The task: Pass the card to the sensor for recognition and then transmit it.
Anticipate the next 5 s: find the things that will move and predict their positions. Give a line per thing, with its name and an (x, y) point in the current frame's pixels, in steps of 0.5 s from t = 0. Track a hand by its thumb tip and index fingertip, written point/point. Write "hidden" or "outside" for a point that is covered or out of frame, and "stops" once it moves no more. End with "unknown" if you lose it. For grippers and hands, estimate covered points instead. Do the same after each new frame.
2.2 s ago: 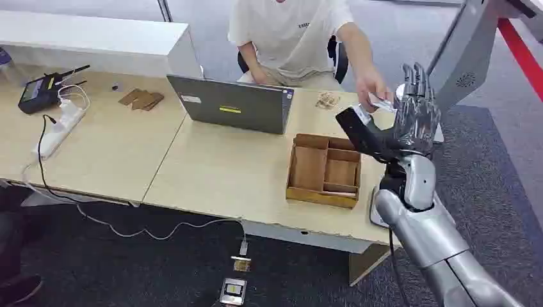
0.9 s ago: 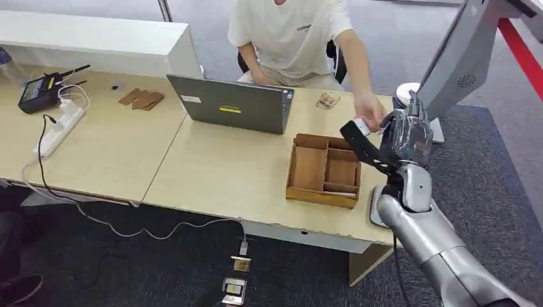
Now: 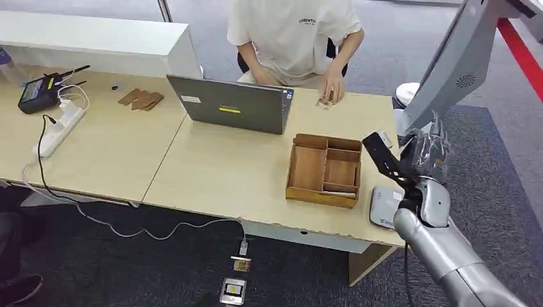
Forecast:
white card: (402, 148) (407, 181) (405, 196) (400, 199) (398, 202) (397, 202) (395, 201) (393, 200) (396, 197) (405, 166) (391, 143)
tan patterned card: (325, 102) (330, 79) (339, 170) (338, 192) stops
robot hand: (399, 155)/(409, 137) (404, 187)/(416, 171) (402, 201)/(413, 187) (397, 204)/(408, 191) (395, 206)/(406, 194) (394, 206)/(404, 195) (391, 206)/(400, 196) (388, 206)/(397, 196) (391, 204)/(401, 191) (408, 170)/(421, 157) (399, 147)/(414, 132)
human hand on the right: (322, 97)/(327, 101) (326, 75)/(334, 87) (328, 168)/(350, 176) (330, 182)/(347, 193) (338, 149)/(350, 162) (354, 118)/(361, 127) (354, 118)/(362, 128) (356, 118)/(362, 129) (365, 122)/(363, 132) (372, 137)/(378, 146) (373, 140)/(370, 148)

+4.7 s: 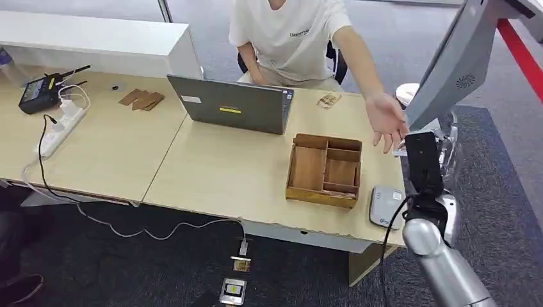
white card: (409, 150) (379, 139) (374, 128) (345, 108) (327, 104) (321, 103) (315, 101) (310, 99) stops
tan patterned card: (328, 100) (328, 100) (328, 100) (328, 100) (328, 99) (327, 99) (327, 99) (327, 100) (334, 102) (341, 104) (341, 104)
robot hand: (416, 153)/(431, 140) (388, 142)/(403, 127) (373, 139)/(395, 117) (360, 136)/(394, 104) (337, 155)/(371, 116) (331, 169)/(360, 131) (331, 182)/(353, 145) (331, 194)/(345, 159) (337, 200)/(353, 163) (344, 205)/(361, 167) (345, 206)/(363, 168)
human hand on the right: (374, 144)/(385, 153) (372, 137)/(360, 145) (372, 122)/(357, 129) (343, 101)/(344, 113) (323, 98)/(332, 107) (320, 98)/(328, 106) (320, 97)/(328, 105) (321, 96)/(327, 104) (327, 100)/(333, 107) (333, 103)/(340, 109) (332, 104)/(339, 110)
human hand on the left: (265, 82)/(270, 90) (265, 82)/(269, 90) (265, 82)/(269, 89) (269, 81)/(273, 89) (271, 81)/(276, 89) (272, 81)/(277, 89) stops

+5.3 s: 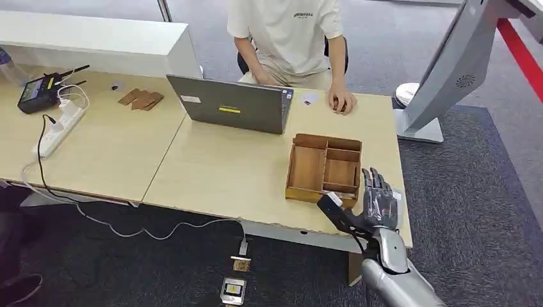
robot hand: (346, 207)/(364, 169) (349, 206)/(360, 181) (350, 205)/(356, 188) (346, 206)/(356, 179) (341, 206)/(356, 170) (334, 206)/(349, 167) (330, 206)/(345, 165) (334, 208)/(350, 168) (337, 207)/(352, 173) (340, 203)/(349, 183) (340, 196)/(346, 181)

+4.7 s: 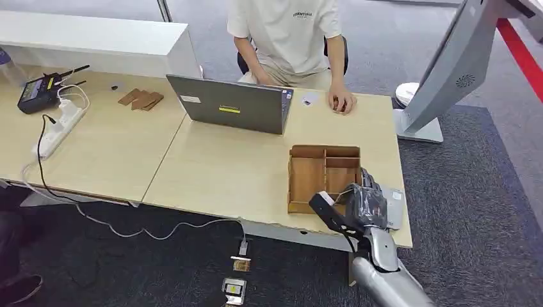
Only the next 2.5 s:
tan patterned card: (343, 196) (342, 189) (349, 148) (347, 126) (344, 114) (347, 98)
robot hand: (341, 202)/(348, 187) (339, 192)/(345, 176) (344, 156)/(350, 140) (343, 133)/(350, 113) (344, 123)/(353, 103) (340, 127)/(363, 84)
human hand on the right: (330, 104)/(338, 111) (330, 104)/(339, 111) (341, 97)/(336, 105) (341, 105)/(345, 115) (344, 109)/(337, 108) (345, 92)/(338, 100)

